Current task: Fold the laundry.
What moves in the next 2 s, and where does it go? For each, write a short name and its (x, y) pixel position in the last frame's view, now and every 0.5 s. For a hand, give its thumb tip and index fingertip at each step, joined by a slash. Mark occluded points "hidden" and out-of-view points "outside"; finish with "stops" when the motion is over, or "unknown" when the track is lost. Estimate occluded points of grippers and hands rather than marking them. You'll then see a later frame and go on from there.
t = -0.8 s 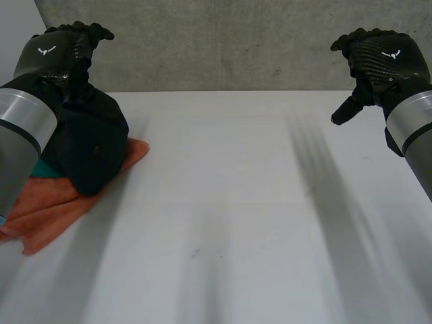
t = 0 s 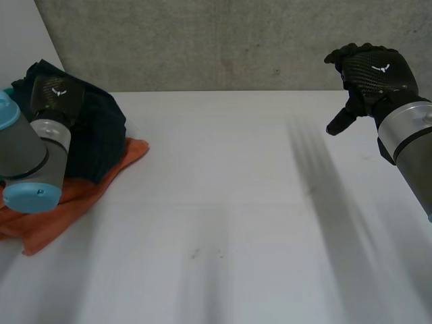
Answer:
dark navy shorts: (72, 123) (129, 153) (187, 184) (220, 199) (157, 154)
left robot hand: (77, 103)/(75, 86) (109, 151)/(114, 129) (140, 199)/(153, 172) (159, 207)/(175, 178) (124, 55)/(131, 36)
right robot hand: (329, 132)/(325, 61) (313, 167)/(302, 106) (297, 202)/(278, 150) (290, 220)/(267, 172) (321, 169)/(307, 107)

